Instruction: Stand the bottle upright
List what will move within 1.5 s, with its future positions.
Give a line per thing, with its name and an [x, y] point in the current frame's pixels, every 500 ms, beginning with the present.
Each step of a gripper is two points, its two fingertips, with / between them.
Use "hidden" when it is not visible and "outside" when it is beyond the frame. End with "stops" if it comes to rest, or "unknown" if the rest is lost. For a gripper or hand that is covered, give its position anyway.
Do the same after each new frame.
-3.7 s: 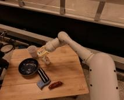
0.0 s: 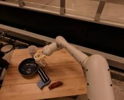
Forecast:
small clear bottle: [42, 62] [44, 61] [46, 61] [46, 60]
robot's right gripper: [35, 59]/[35, 58] [36, 60]/[35, 59] [40, 59]/[38, 54] [41, 57]/[39, 48]

